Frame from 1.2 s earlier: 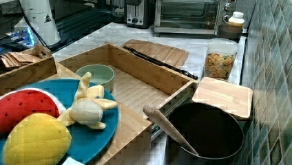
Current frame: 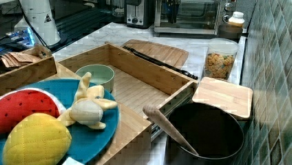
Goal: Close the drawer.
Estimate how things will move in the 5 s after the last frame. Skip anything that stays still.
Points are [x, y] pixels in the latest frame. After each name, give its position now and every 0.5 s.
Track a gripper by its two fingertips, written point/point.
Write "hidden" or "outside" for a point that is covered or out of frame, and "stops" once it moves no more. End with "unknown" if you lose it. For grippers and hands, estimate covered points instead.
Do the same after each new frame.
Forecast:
wooden drawer with black handle: [128, 86] [128, 86] [128, 86] [128, 86] [127, 86] [126, 86] [122, 89] [112, 94] [100, 99] [89, 105] [80, 109]
light green bowl: [95, 79] [95, 79] [95, 79] [95, 79] [94, 79] [94, 80] [89, 82] [78, 86] hidden hidden hidden
black robot gripper: [170, 23]/[174, 23] [167, 38]/[170, 38] [163, 52]/[166, 53] [160, 61]/[163, 61] [157, 64]/[160, 65] [158, 64]/[162, 65] [155, 67]/[158, 68] [143, 73]/[146, 75] [129, 79]/[133, 81] [114, 84]/[118, 86] [103, 87]/[107, 88]

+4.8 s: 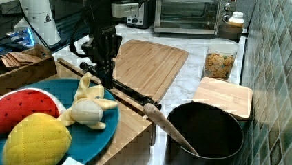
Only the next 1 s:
wooden drawer with black handle: [82, 108] [77, 111] [72, 113]
black robot gripper: [105, 88]/[109, 89] [100, 85]/[104, 87] [94, 83]/[98, 85]

